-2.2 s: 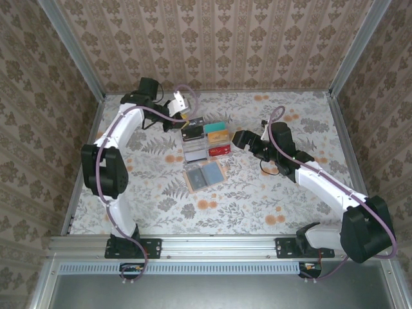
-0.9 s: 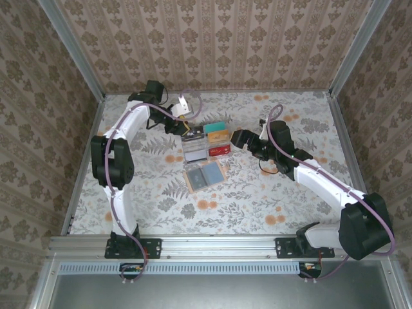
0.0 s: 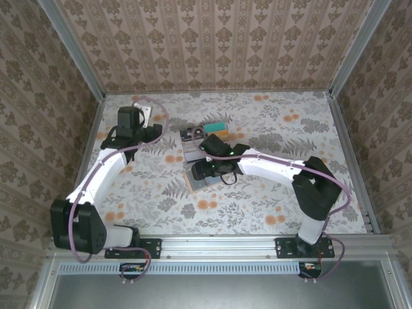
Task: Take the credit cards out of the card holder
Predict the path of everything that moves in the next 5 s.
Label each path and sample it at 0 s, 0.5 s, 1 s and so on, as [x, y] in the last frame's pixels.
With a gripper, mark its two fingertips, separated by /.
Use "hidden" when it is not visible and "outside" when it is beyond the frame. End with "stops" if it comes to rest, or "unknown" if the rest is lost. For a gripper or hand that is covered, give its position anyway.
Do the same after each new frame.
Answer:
robot's left gripper: [138, 124]/[157, 128] [116, 149]/[139, 140] [126, 157]/[148, 148] [153, 163]/[166, 155] [184, 170]/[192, 165] [192, 174]/[197, 171] [196, 172]/[200, 170] [201, 170]/[205, 167] [209, 166]/[215, 164] [185, 161]/[192, 158] [172, 167]/[179, 163]
robot's right gripper: [197, 173]/[213, 169] [199, 181]/[212, 177] [205, 181]/[216, 177] [208, 179]/[217, 177] [209, 178]/[216, 177] [209, 178]/[216, 177] [209, 177]/[216, 177] [211, 169]/[219, 169] [219, 165]/[228, 165] [205, 171]/[213, 170] [200, 178]/[208, 177]

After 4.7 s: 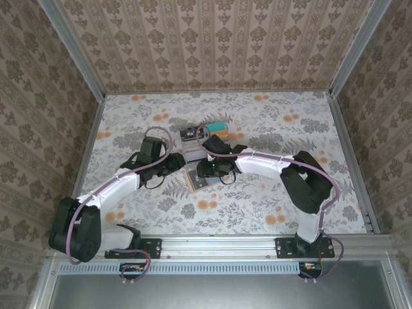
robot's left gripper: [176, 165]/[183, 162] [172, 168]/[179, 164] [175, 170]/[182, 166] [188, 179]/[194, 175] [190, 179]/[195, 176] [190, 179]/[196, 176] [191, 179]/[197, 176] [193, 182]/[198, 179] [193, 182]/[198, 179] [196, 181]/[199, 180] [195, 179]/[199, 177]
robot's right gripper: [201, 173]/[209, 172] [200, 180]/[209, 179] [204, 179]/[209, 179] [206, 179]/[209, 179] [206, 179]/[209, 179] [206, 179]/[209, 178] [207, 180]/[210, 180] [207, 184]/[211, 184] [208, 184]/[210, 184] [208, 184]/[211, 184] [205, 171]/[212, 172]

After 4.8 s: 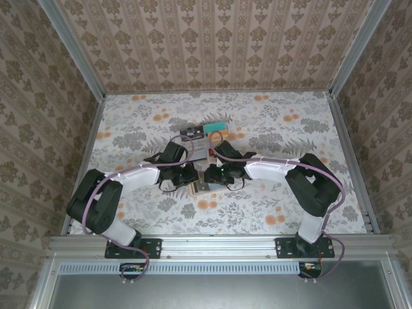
black credit card: [202, 183] [207, 182] [212, 180] [212, 180] [212, 180] [212, 180] [212, 180] [212, 180] [211, 178] [204, 171] [198, 165]
robot's left gripper: [196, 179]/[197, 179] [202, 176]/[209, 172] [204, 174]/[212, 169] [199, 174]/[204, 171] [200, 178]/[205, 175] [201, 179]/[205, 177] [204, 180]/[207, 178] [205, 179]/[207, 178] [205, 177]/[205, 177] [192, 172]/[192, 172] [192, 164]/[192, 164]
robot's right gripper: [206, 180]/[212, 181] [211, 166]/[219, 168] [220, 164]/[228, 165] [212, 175]/[218, 175] [214, 180]/[221, 180] [214, 181]/[220, 181] [214, 181]/[220, 181] [214, 181]/[220, 181] [215, 181]/[220, 181] [212, 174]/[219, 175] [202, 159]/[213, 163]

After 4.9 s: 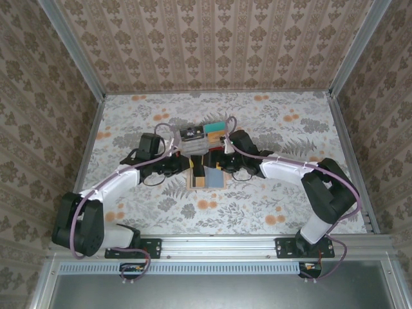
black credit card: [198, 166] [198, 161] [199, 156] [199, 152] [196, 149] [191, 140] [190, 121] [192, 119] [192, 124] [192, 127] [192, 129]
robot's left gripper: [192, 165]/[192, 165] [192, 160]/[192, 160] [192, 158]/[192, 158] [197, 154]/[198, 149] [198, 148]/[198, 148] [188, 138]/[188, 138] [188, 121]/[188, 121] [194, 120]/[194, 120] [193, 128]/[193, 128] [193, 132]/[193, 132] [191, 129]/[193, 134]
robot's right gripper: [203, 162]/[214, 165] [198, 154]/[205, 159] [200, 152]/[201, 153] [202, 146]/[202, 147] [202, 144]/[204, 148] [212, 146]/[224, 155] [219, 147]/[233, 156] [222, 149]/[237, 158] stops

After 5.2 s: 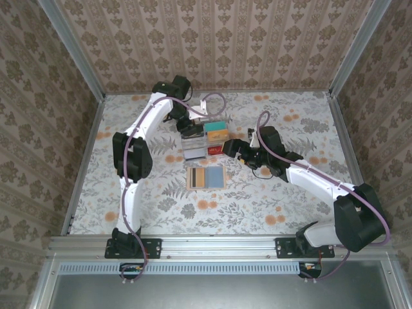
robot's left gripper: [192, 127]/[193, 134] [184, 98]/[191, 110] [146, 121]/[167, 128] [137, 152]/[160, 148] [150, 161]/[169, 156] [174, 173]/[185, 170] [187, 176]/[190, 175] stops
robot's right gripper: [223, 149]/[238, 157] [221, 153]/[236, 161] [206, 168]/[222, 169] [196, 175]/[208, 174] [197, 174]/[206, 175] [198, 176]/[206, 176] [199, 176]/[205, 176] [202, 176]/[207, 177] [200, 175]/[204, 176] stops

